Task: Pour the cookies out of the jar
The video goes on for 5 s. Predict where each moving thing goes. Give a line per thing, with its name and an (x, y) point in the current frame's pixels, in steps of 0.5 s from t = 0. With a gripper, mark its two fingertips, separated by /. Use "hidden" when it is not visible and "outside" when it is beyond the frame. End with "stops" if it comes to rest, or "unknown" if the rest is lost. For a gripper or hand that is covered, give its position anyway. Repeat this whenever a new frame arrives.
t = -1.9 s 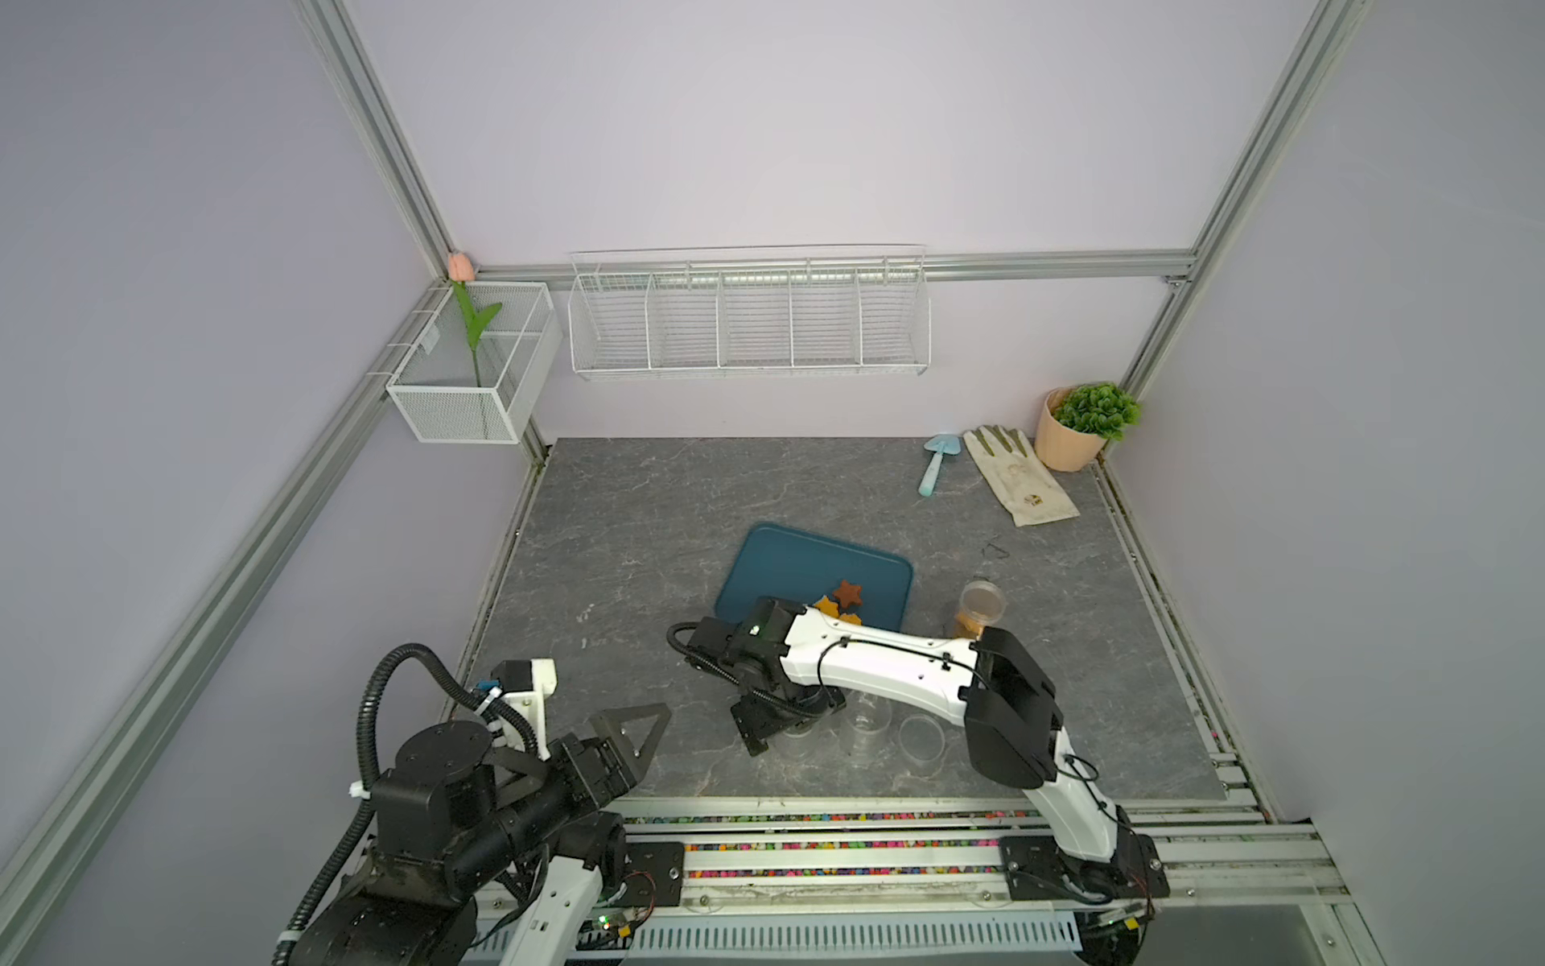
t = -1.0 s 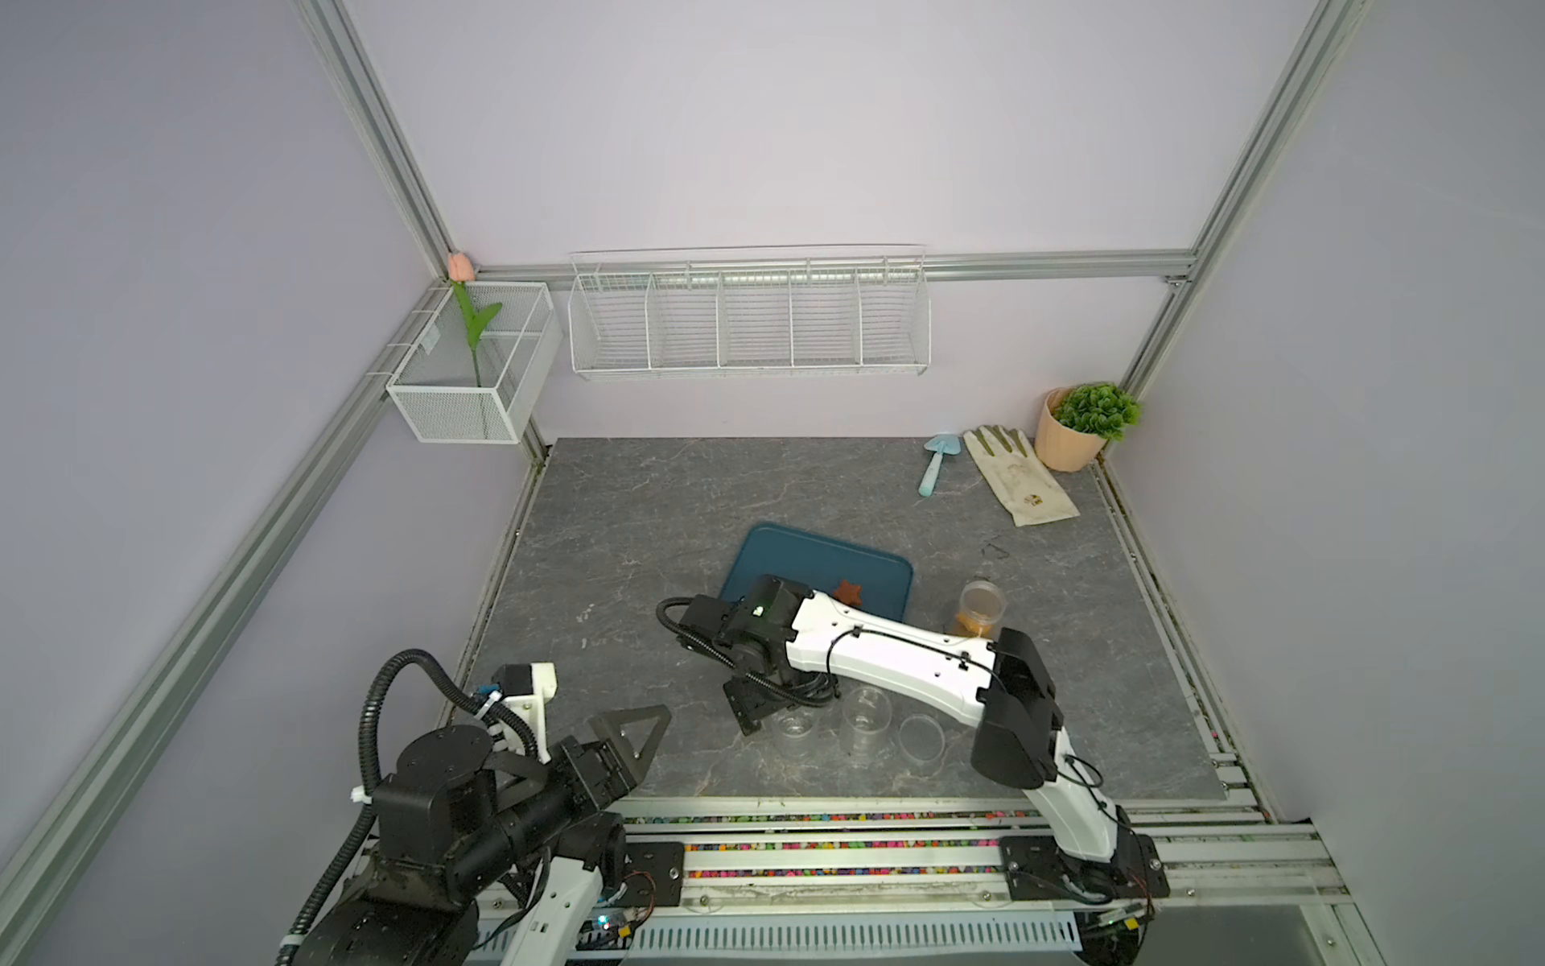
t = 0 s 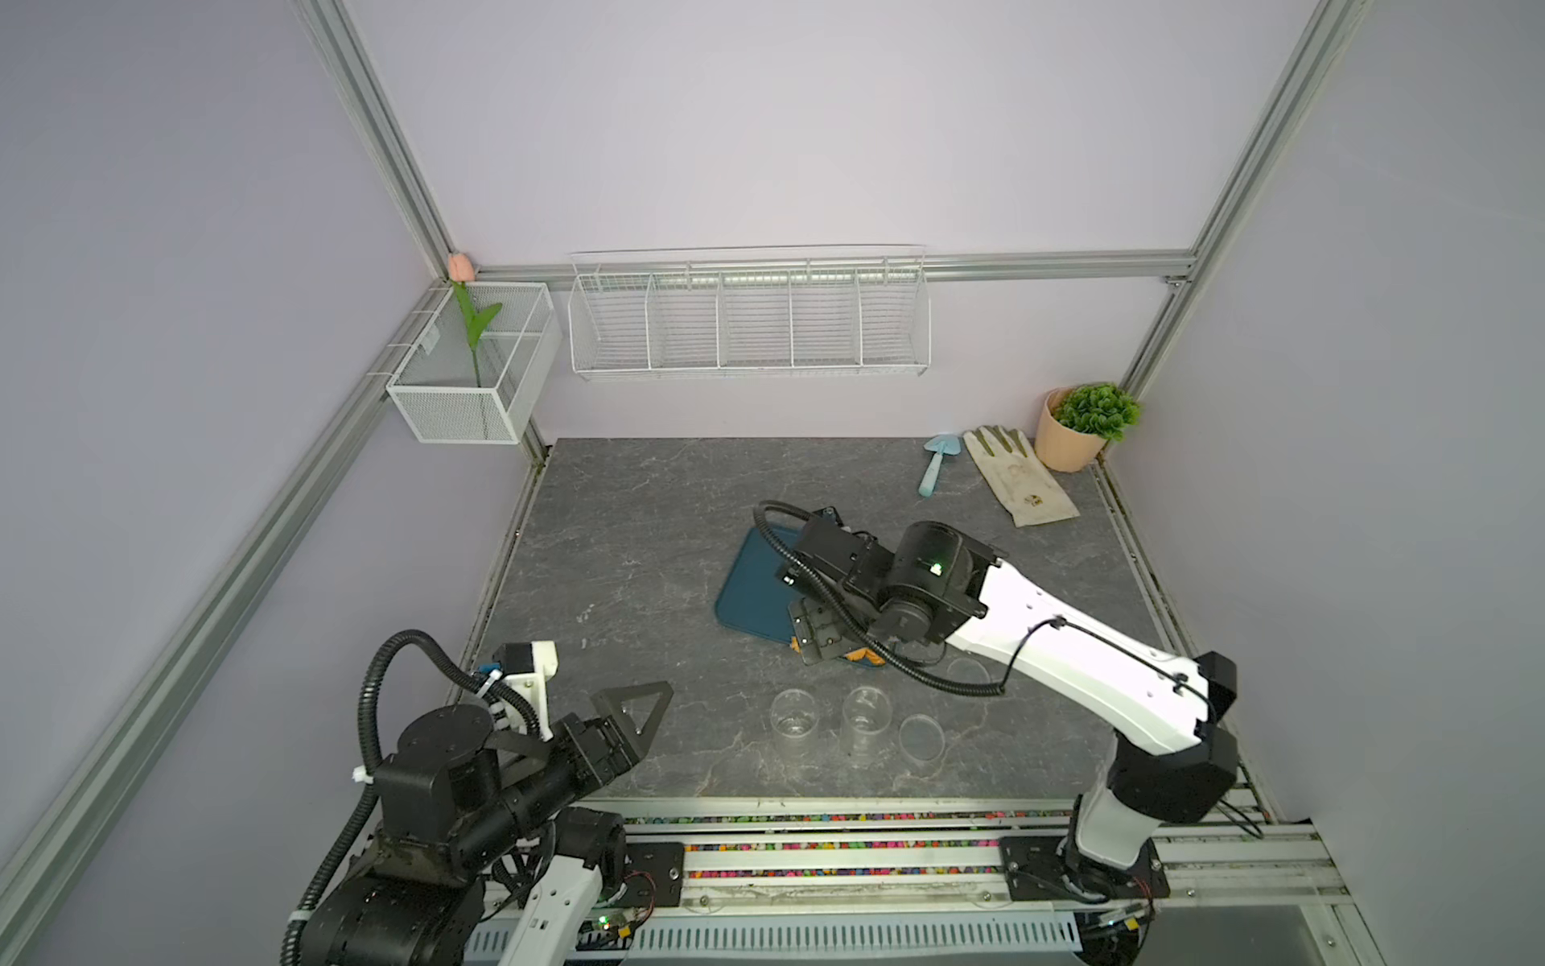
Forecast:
clear jar with cookies: hidden (975, 616) (975, 616) (975, 616) (975, 616) (975, 616) (975, 616) (976, 616) (978, 616) (977, 603) (962, 566)
robot's left gripper: (622, 716)/(668, 685) (644, 678)/(684, 643) (675, 622)/(711, 582) (688, 605)/(721, 563) (689, 606)/(722, 564) (690, 609)/(721, 564) (701, 611)/(731, 566) (702, 609)/(732, 564) (701, 611)/(731, 566) (699, 611)/(728, 567) (713, 613)/(742, 570)
robot's right gripper: (805, 626)/(869, 605) (922, 592)/(989, 592) (973, 580)/(1036, 589) (960, 586)/(1019, 593) (952, 599)/(1008, 602) (956, 613)/(1014, 616) (950, 616)/(1011, 619) (957, 616)/(1003, 618) (959, 616)/(1001, 618) (960, 610)/(1001, 613) (955, 561)/(995, 570)

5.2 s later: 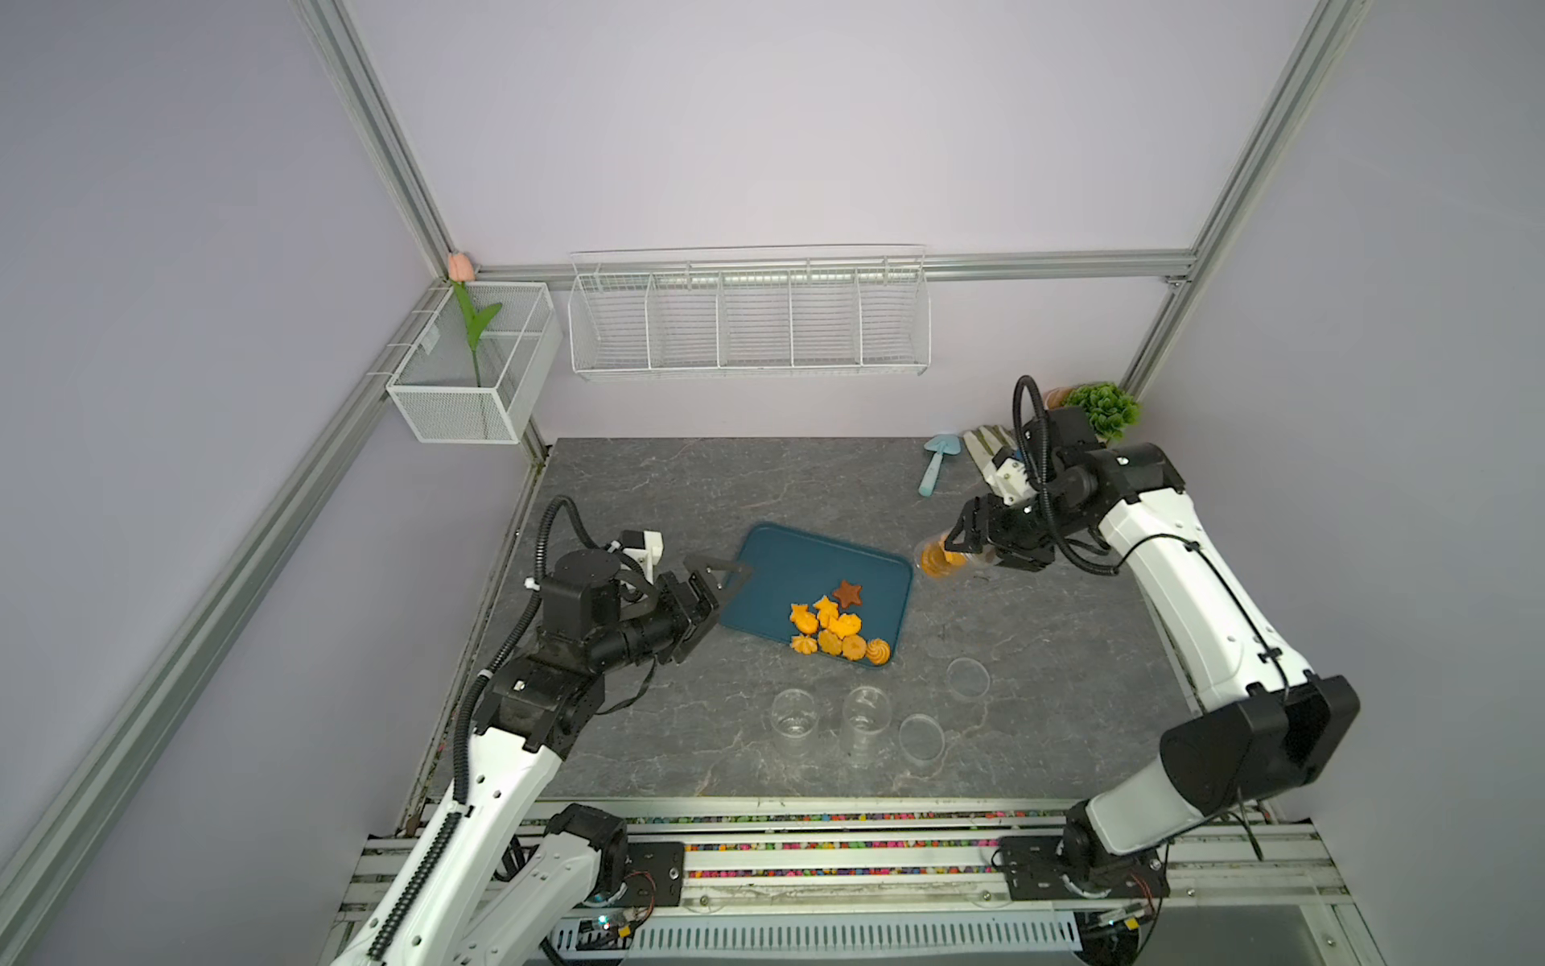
clear jar with cookies: (951, 551) (925, 522) (898, 508) (871, 525) (868, 529) (866, 537) (864, 550) stops
robot's left gripper: (719, 611)/(748, 569) (750, 586)/(770, 546) (826, 552)/(831, 510) (851, 536)/(849, 493) (857, 557)/(856, 514) (863, 581)/(868, 537) (862, 583)/(868, 542) (862, 581)/(868, 540) (862, 581)/(867, 549) stops
robot's right gripper: (949, 547)/(986, 559) (929, 506)/(950, 529) (915, 503)/(924, 529) (890, 522)/(895, 544) (883, 523)/(886, 545) (880, 535)/(885, 559) (881, 545)/(885, 568) (882, 557)/(885, 578) (882, 557)/(885, 579) (879, 550)/(886, 580) (906, 529)/(915, 556)

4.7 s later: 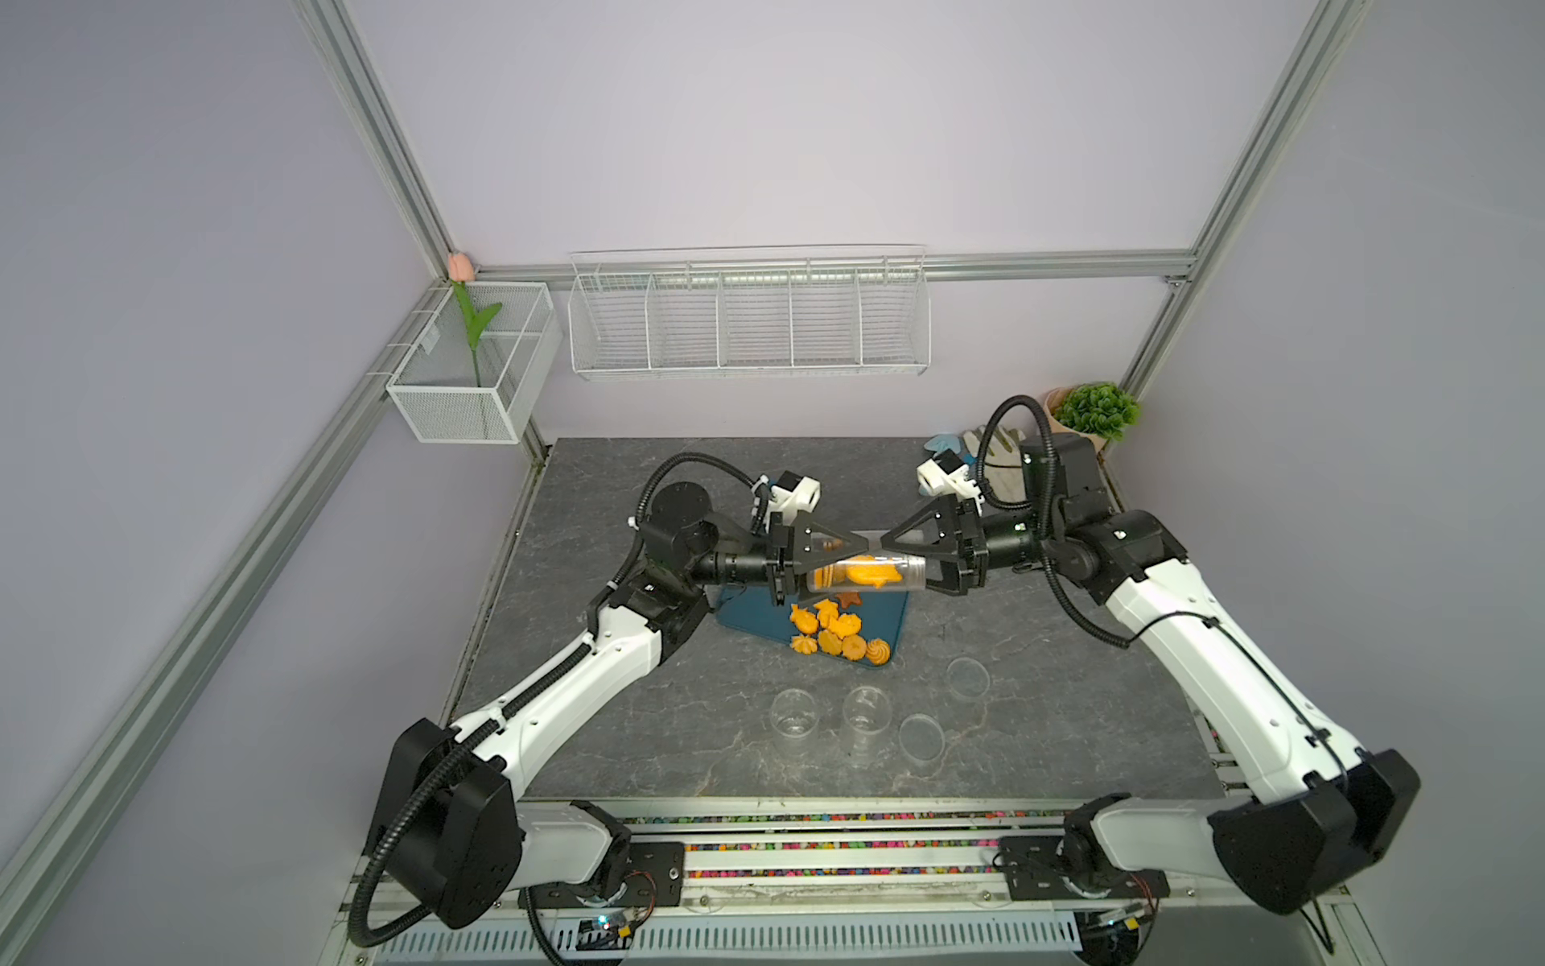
clear jar with cookies: (867, 560) (858, 548) (850, 536) (847, 526) (845, 531) (843, 539) (842, 543) (843, 544) (846, 547) (851, 555) (854, 562)
robot's left gripper: (862, 579)/(865, 550) (856, 578)/(858, 549) (846, 554)/(847, 526) (844, 544)/(846, 515) (843, 547)/(845, 519) (838, 558)/(839, 532) (838, 561)/(840, 535) (839, 561)/(840, 536) (843, 564)/(845, 540) (849, 569)/(852, 544) (849, 577)/(854, 550)
robot's right gripper: (882, 544)/(890, 572) (913, 523)/(921, 552) (910, 475)/(917, 505) (872, 498)/(876, 527) (865, 518)/(871, 549) (872, 539)/(876, 567) (872, 545)/(876, 573) (876, 547)/(878, 570) (879, 558)/(882, 574) (881, 570)/(881, 555) (897, 539)/(900, 544)

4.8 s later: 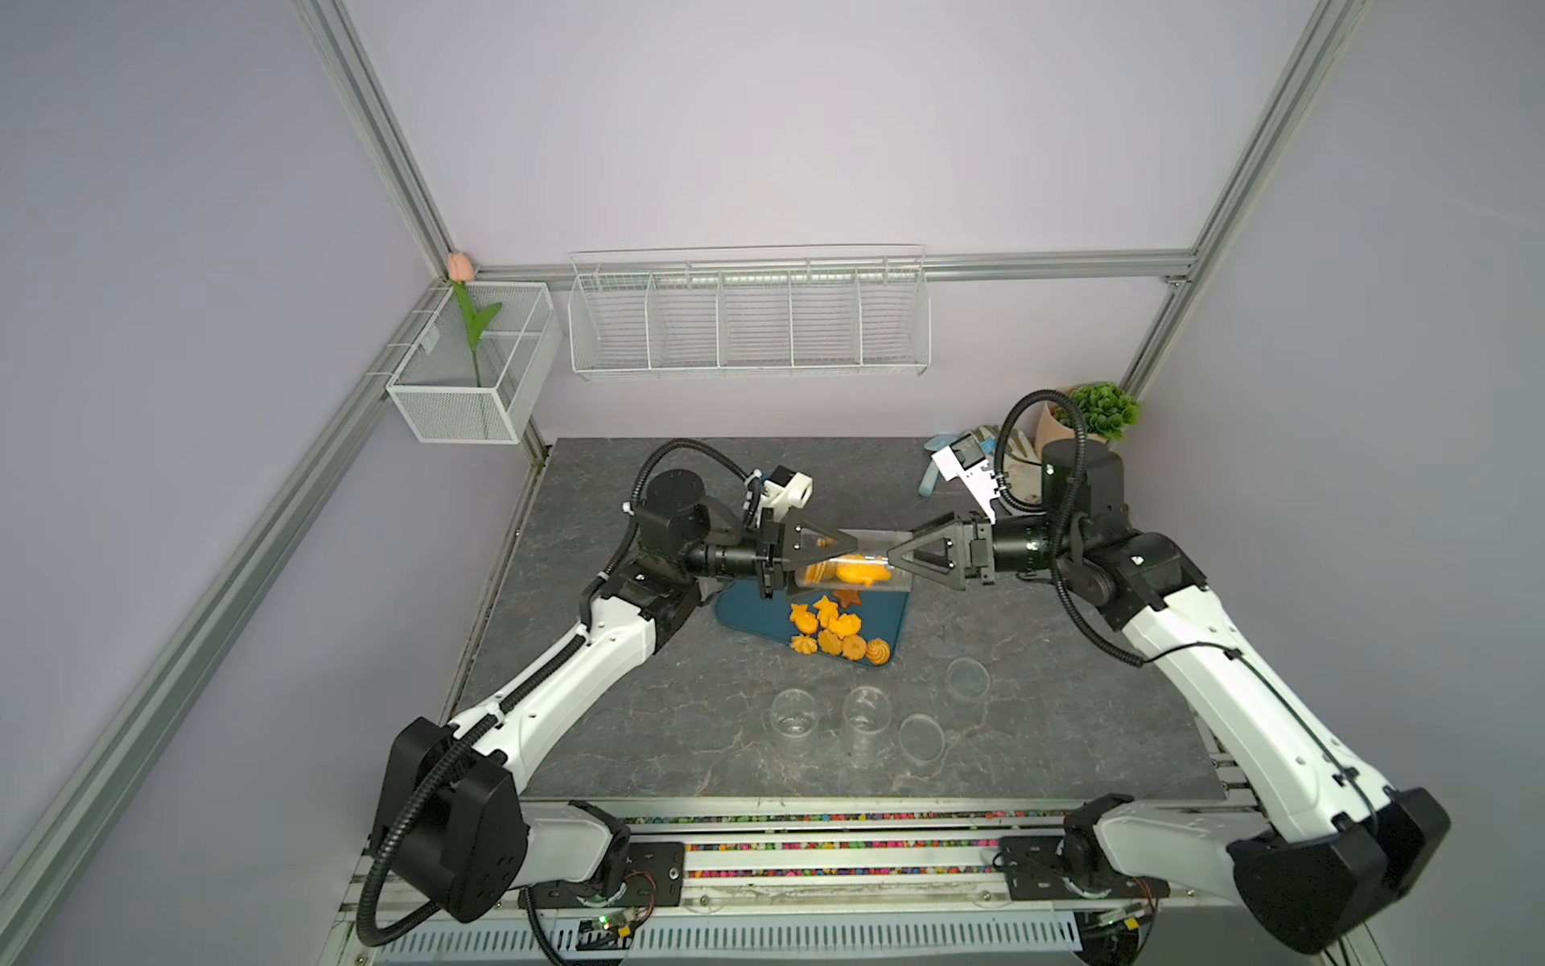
robot's right gripper: (887, 557)/(891, 546) (903, 515)/(905, 543) (901, 518)/(905, 558) (889, 549)/(900, 589) (886, 558)/(894, 594) (879, 560)/(889, 593) (888, 552)/(891, 579) (889, 558)/(889, 580) (891, 568)/(890, 575) (878, 592)/(883, 555) (866, 619)/(875, 552)

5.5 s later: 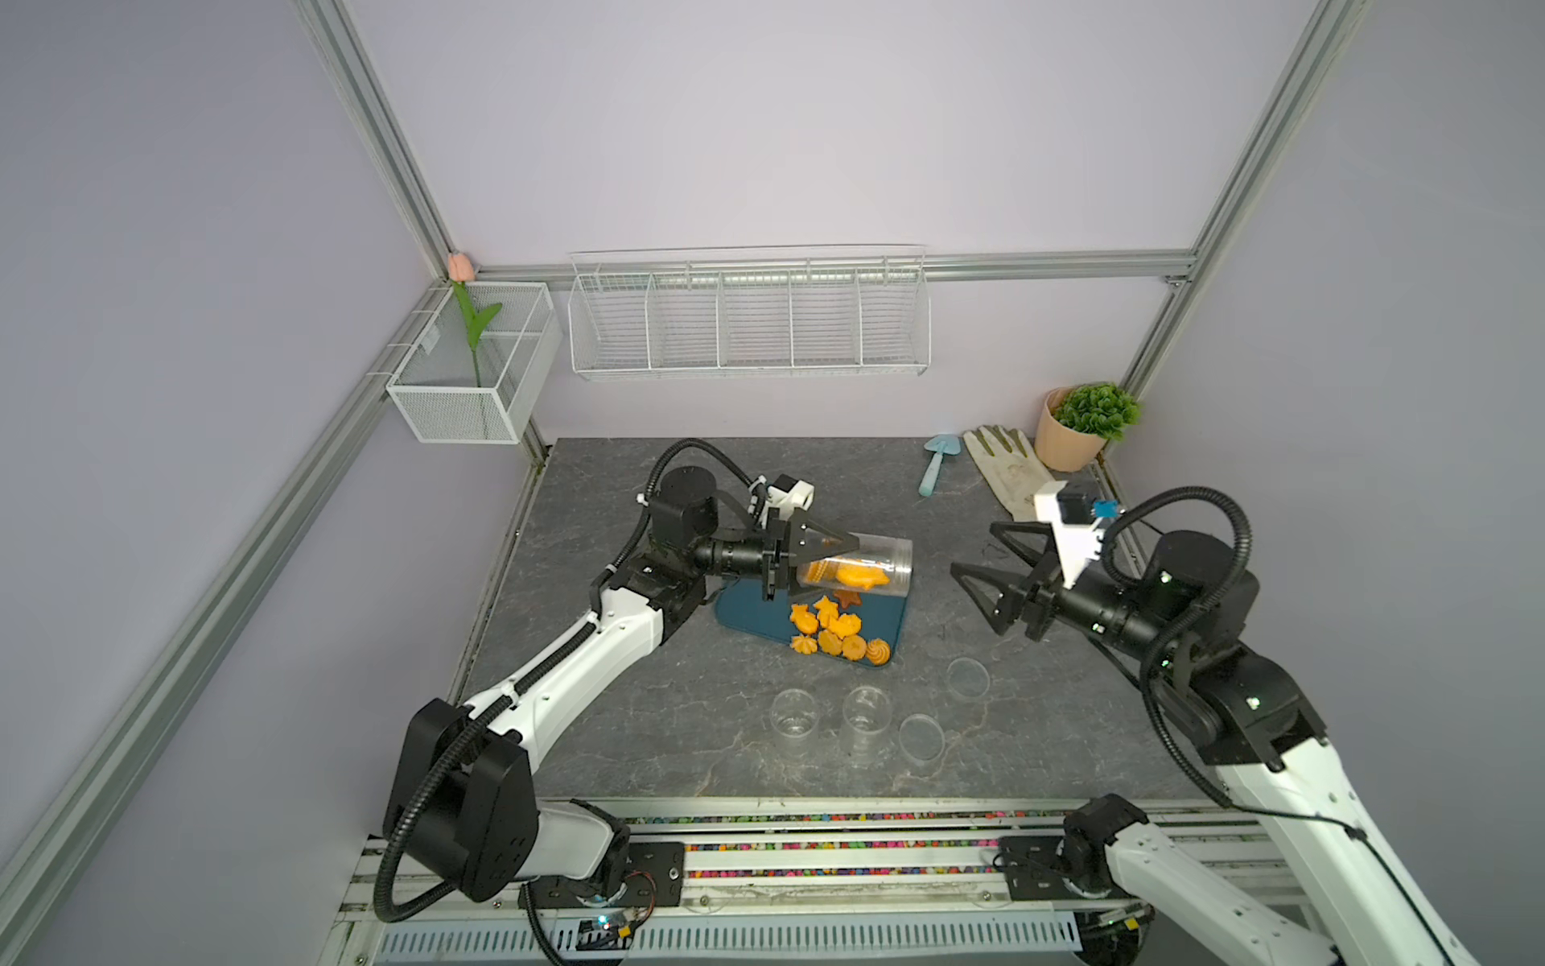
robot's right gripper: (949, 566)/(988, 528) (916, 530)/(930, 560) (896, 545)/(901, 580) (884, 548)/(886, 578) (892, 543)/(890, 569) (893, 548)/(890, 568) (889, 575)/(891, 565) (878, 594)/(890, 543) (882, 585)/(889, 536) (896, 627)/(914, 557) (948, 578)/(996, 547)

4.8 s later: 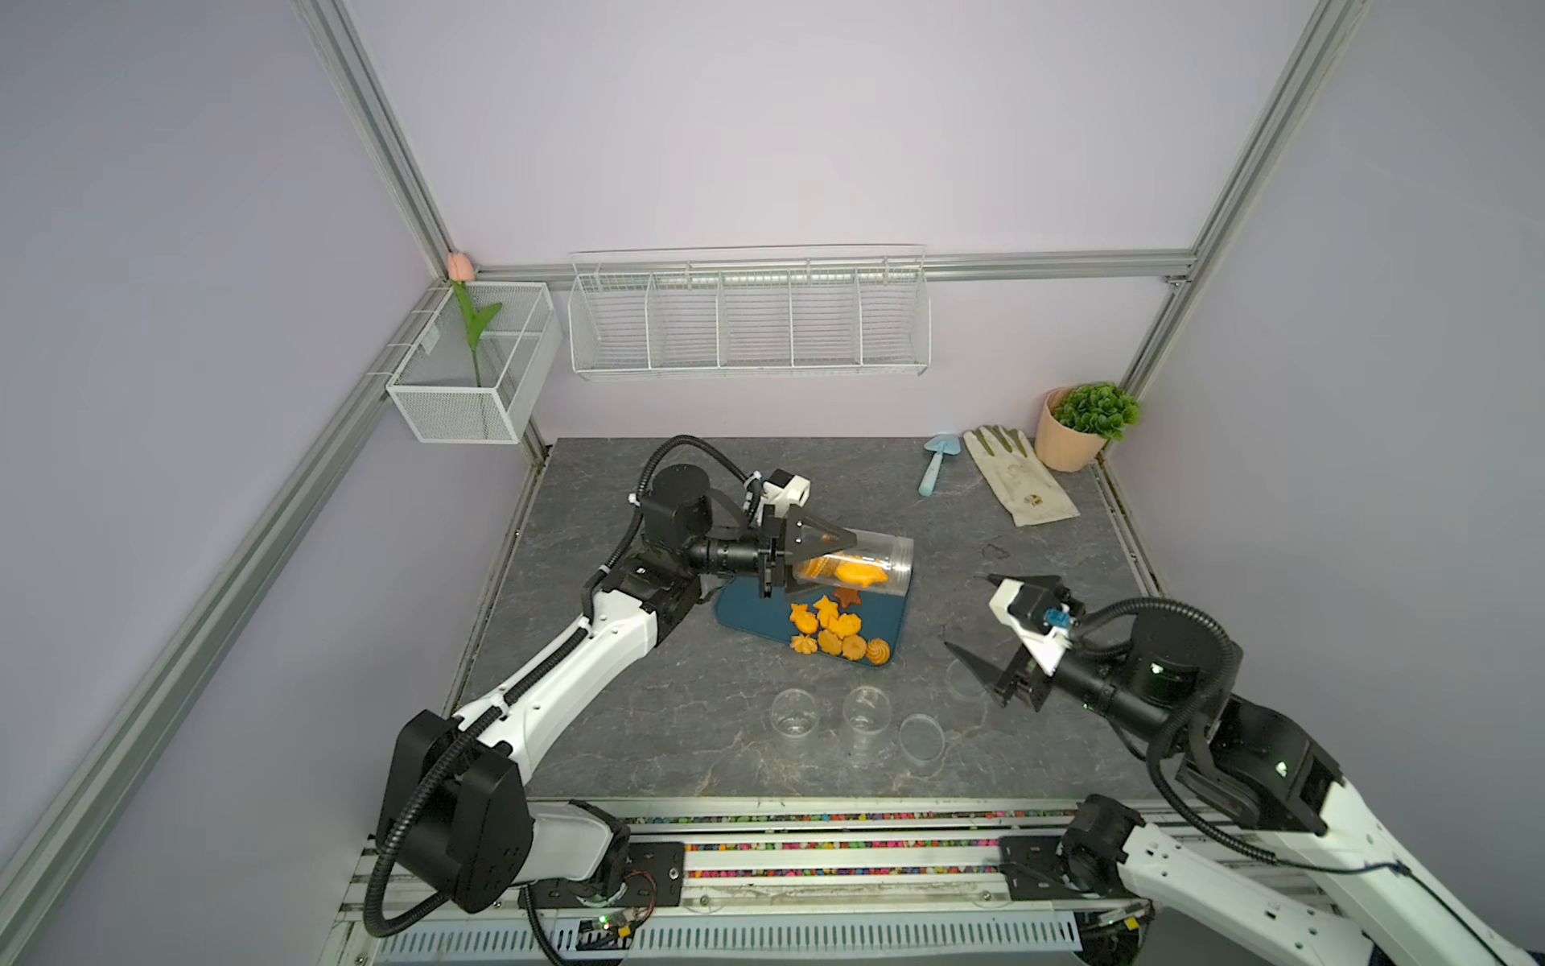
robot's right gripper: (945, 641)/(987, 579) (935, 528)/(958, 552) (906, 543)/(910, 575) (897, 539)/(892, 569) (896, 547)/(890, 574) (894, 557)/(891, 579) (891, 572)/(895, 569) (892, 594)/(904, 550) (904, 605)/(918, 551) (906, 616)/(929, 544) (981, 503)/(1020, 501)

